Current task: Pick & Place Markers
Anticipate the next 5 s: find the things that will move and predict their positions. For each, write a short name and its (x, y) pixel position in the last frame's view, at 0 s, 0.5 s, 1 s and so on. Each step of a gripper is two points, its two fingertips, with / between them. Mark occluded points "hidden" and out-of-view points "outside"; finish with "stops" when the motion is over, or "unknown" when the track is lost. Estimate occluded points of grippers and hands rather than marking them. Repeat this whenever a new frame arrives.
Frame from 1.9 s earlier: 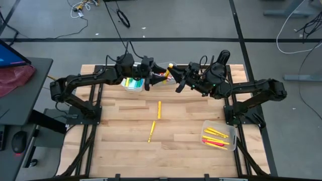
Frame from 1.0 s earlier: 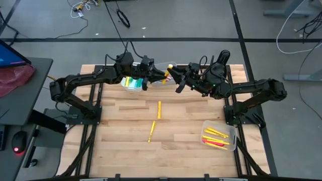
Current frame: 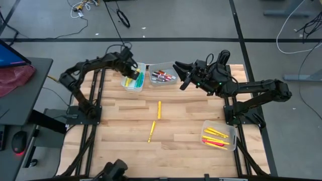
yellow highlighter: (159, 110) (159, 110) (159, 110) (159, 110) (159, 110) (160, 110) (160, 108) (146, 96) (133, 80) (134, 76) (134, 77)
robot's left gripper: (133, 76)/(134, 77) (133, 78)/(135, 79) (138, 72)/(142, 74) (150, 89)/(153, 93) (152, 108)/(158, 109) (158, 110)/(164, 111) (158, 108)/(160, 109) (144, 99)/(146, 99) (132, 81)/(134, 81) (133, 75)/(135, 75) (130, 75)/(134, 76)
robot's right gripper: (173, 65)/(175, 62) (173, 67)/(174, 64) (171, 77)/(172, 74) (181, 86)/(182, 83) (185, 93)/(187, 87) (192, 94)/(194, 89) (196, 93)/(197, 87) (195, 92)/(197, 87) (192, 89)/(193, 84) stops

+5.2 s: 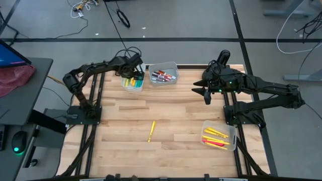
thin yellow marker: (151, 131) (151, 131) (151, 131) (152, 131) (152, 131) (154, 126) (169, 109) (195, 101) (198, 105) (199, 105) (207, 112)
robot's left gripper: (131, 77)/(136, 78) (144, 99)/(149, 102) (152, 128)/(157, 135) (149, 127)/(155, 131) (150, 128)/(151, 129) (151, 129)/(152, 130) (168, 107)/(169, 108) (197, 101)/(197, 103) (198, 105)/(198, 106) (198, 105)/(198, 106) (197, 102)/(198, 107)
robot's right gripper: (192, 89)/(193, 84) (192, 89)/(193, 84) (188, 91)/(189, 86) (188, 92)/(189, 86) (188, 92)/(190, 86) (196, 91)/(198, 85) (206, 91)/(209, 86) (218, 99)/(217, 94) (206, 107)/(203, 98) (202, 107)/(202, 105) (221, 118)/(220, 117)

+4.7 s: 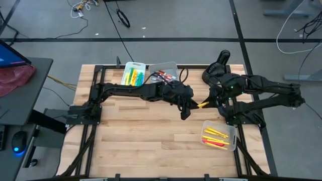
thin yellow marker: (199, 106) (213, 116) (221, 127) (214, 136) stops
robot's left gripper: (198, 105)/(198, 106) (196, 102)/(198, 109) (195, 102)/(197, 108) (195, 102)/(197, 108) (194, 99)/(196, 104) (185, 86)/(188, 92) (189, 83)/(192, 88) (193, 81)/(195, 85) (190, 78)/(193, 82) (182, 75)/(184, 80) (166, 81)/(167, 82)
robot's right gripper: (203, 108)/(202, 106) (233, 122)/(233, 121) (223, 128)/(223, 126) (214, 138)/(215, 134) (217, 124)/(218, 119) (224, 95)/(224, 95) (211, 111)/(211, 111) (205, 111)/(205, 111) (202, 107)/(202, 107) stops

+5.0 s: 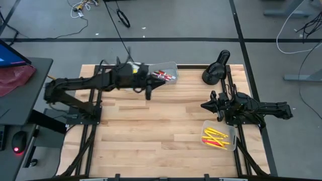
robot's left gripper: (166, 81)/(167, 82) (139, 87)/(139, 87) (123, 90)/(123, 91) (120, 95)/(120, 95) (124, 100)/(124, 100) (126, 106)/(126, 107) stops

